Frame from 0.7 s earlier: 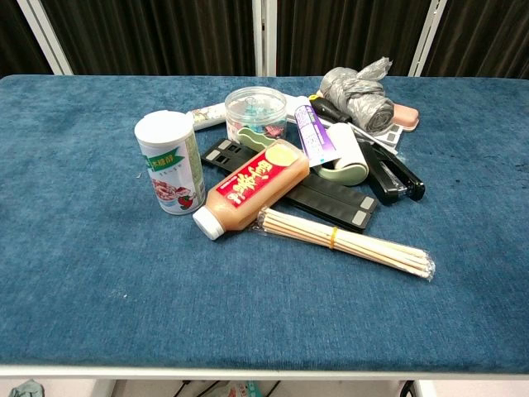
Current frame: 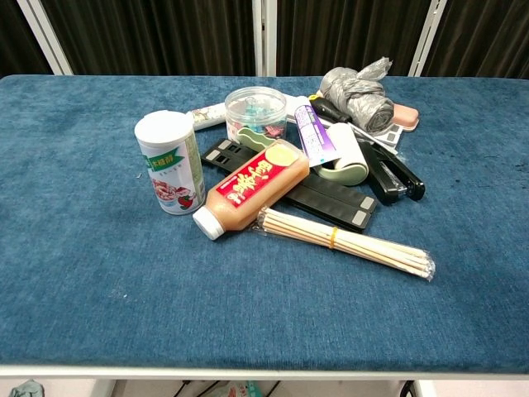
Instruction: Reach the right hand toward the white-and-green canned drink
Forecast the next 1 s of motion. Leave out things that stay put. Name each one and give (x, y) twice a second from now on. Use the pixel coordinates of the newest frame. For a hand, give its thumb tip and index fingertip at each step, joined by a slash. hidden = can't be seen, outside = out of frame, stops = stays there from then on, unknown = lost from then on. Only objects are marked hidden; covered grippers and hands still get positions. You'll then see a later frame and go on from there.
robot hand: outside (328, 172)/(280, 71) (182, 170)/(151, 101)

